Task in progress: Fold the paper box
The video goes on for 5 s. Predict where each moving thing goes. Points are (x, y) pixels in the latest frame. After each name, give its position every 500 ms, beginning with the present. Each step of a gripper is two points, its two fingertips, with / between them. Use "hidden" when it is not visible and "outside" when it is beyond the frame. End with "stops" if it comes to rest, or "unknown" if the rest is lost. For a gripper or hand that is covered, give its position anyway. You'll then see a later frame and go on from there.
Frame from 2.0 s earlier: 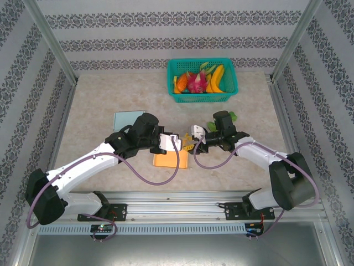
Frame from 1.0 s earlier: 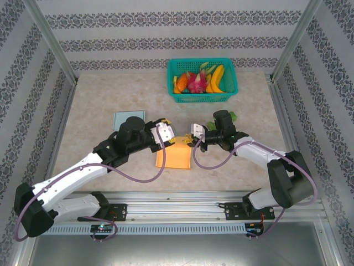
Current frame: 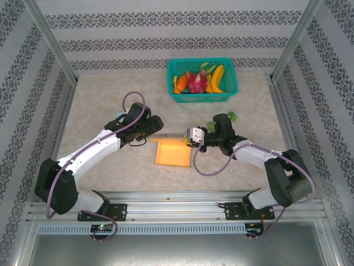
orange paper box: (173, 151) (172, 152) (171, 153) (171, 154) (170, 154) (169, 154) (166, 155) (164, 156) (161, 157) stops
robot's left gripper: (147, 132)/(160, 125) (155, 138)/(167, 131) (150, 144)/(163, 136) (156, 147)/(166, 140) (152, 152)/(162, 146) (150, 153)/(160, 147) (146, 156)/(156, 149) (144, 158)/(155, 151) (131, 160)/(147, 153) (137, 160)/(156, 158) (137, 159)/(155, 155)
robot's right gripper: (183, 141)/(183, 140) (183, 143)/(183, 142) (182, 143)/(182, 143) (181, 146)/(181, 144) (185, 155)/(185, 145) (190, 153)/(193, 142) (185, 148)/(202, 144) (174, 153)/(192, 150) (175, 155)/(193, 151) (172, 158)/(189, 151) (171, 158)/(189, 151)

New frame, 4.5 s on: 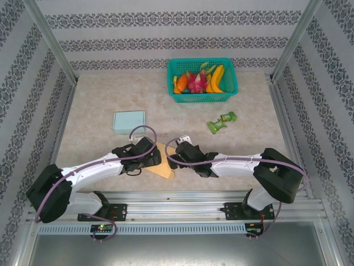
orange paper box: (160, 160) (161, 159) (163, 158) (164, 156) (166, 155) (167, 153) (167, 152) (168, 150) (170, 148) stops
robot's left gripper: (137, 160)/(156, 157) (137, 159)/(155, 155) (143, 157)/(159, 154) (146, 155)/(161, 153) (147, 155)/(161, 152) (149, 154)/(163, 151) (149, 154)/(163, 150) (150, 154)/(164, 149) (152, 151)/(165, 146) stops
robot's right gripper: (172, 158)/(189, 151) (171, 158)/(189, 151) (172, 159)/(189, 151) (174, 160)/(191, 152) (188, 156)/(206, 154) (192, 166)/(201, 166) (172, 167)/(181, 166) (171, 166)/(181, 165) (175, 164)/(185, 163) (180, 160)/(190, 160) (177, 160)/(184, 160)

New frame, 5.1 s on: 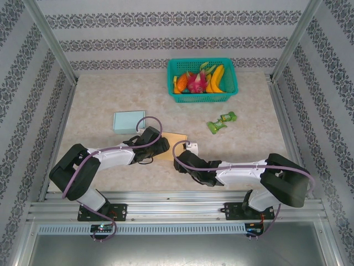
robot's right gripper: (177, 160)/(184, 160) (178, 160)/(184, 160) (179, 160)/(184, 159) (179, 159)/(184, 158) (180, 160)/(185, 159) (180, 160)/(185, 159) (181, 162)/(187, 161) (170, 160)/(175, 159) (173, 158)/(177, 157) (175, 153)/(179, 152) (179, 151)/(183, 151)

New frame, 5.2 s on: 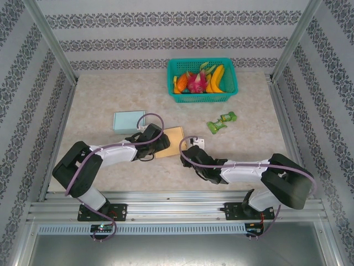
orange paper box: (169, 142) (167, 148) (167, 147) (170, 144) (167, 152) (167, 152) (167, 152) (167, 154) (171, 156) (175, 157) (175, 157)
robot's left gripper: (152, 148)/(165, 143) (143, 149)/(160, 145) (151, 134)/(167, 132) (154, 141)/(169, 138) (151, 143)/(168, 137) (153, 136)/(170, 133) (161, 138)/(176, 137) (168, 141)/(183, 140) (166, 142)/(182, 140) (153, 142)/(169, 138) (152, 163)/(169, 161)
robot's right gripper: (183, 153)/(187, 153) (188, 157)/(188, 157) (184, 162)/(184, 162) (187, 154)/(187, 154) (199, 149)/(199, 149) (194, 153)/(194, 153) (187, 153)/(187, 153) (185, 151)/(185, 151) (186, 150)/(186, 150) (198, 147)/(198, 147) (199, 171)/(199, 171)

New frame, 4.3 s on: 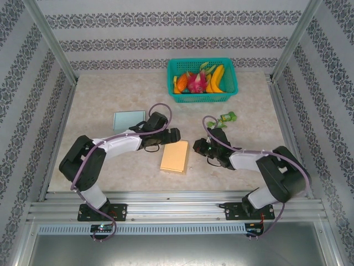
orange paper box: (175, 157) (175, 157) (175, 157) (177, 156) (180, 155) (181, 154) (181, 154) (183, 151) (189, 150) (192, 152) (194, 153)
robot's left gripper: (161, 139)/(177, 137) (151, 161)/(167, 158) (157, 166)/(173, 163) (162, 167)/(178, 165) (168, 166)/(184, 165) (167, 167)/(184, 165) (168, 167)/(185, 165) (170, 166)/(187, 163) (176, 165)/(193, 163) (180, 166)/(197, 164) (171, 162)/(189, 160)
robot's right gripper: (194, 146)/(194, 146) (200, 164)/(200, 164) (197, 175)/(197, 175) (193, 176)/(193, 176) (189, 173)/(189, 173) (204, 169)/(204, 169) (196, 170)/(196, 170) (192, 169)/(192, 169) (197, 169)/(197, 169) (203, 170)/(203, 170) (210, 165)/(210, 165)

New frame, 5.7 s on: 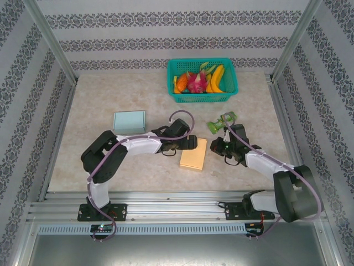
orange paper box: (194, 153) (190, 150) (190, 150) (190, 150) (190, 150) (191, 150) (191, 147) (188, 139) (182, 130) (178, 126) (178, 126)
robot's left gripper: (177, 143)/(193, 143) (184, 141)/(200, 141) (159, 135)/(177, 132) (156, 167)/(173, 162) (170, 166)/(185, 160) (175, 164)/(189, 158) (176, 157)/(188, 151) (171, 139)/(184, 133) (165, 123)/(178, 117) (162, 123)/(175, 116) (155, 122)/(170, 115)
robot's right gripper: (211, 146)/(211, 146) (205, 149)/(205, 149) (208, 148)/(217, 149) (201, 144)/(214, 141) (197, 139)/(211, 135) (194, 139)/(206, 136) (195, 140)/(205, 138) (194, 135)/(203, 136) (187, 129)/(196, 131) (183, 124)/(193, 126) (191, 123)/(202, 124)

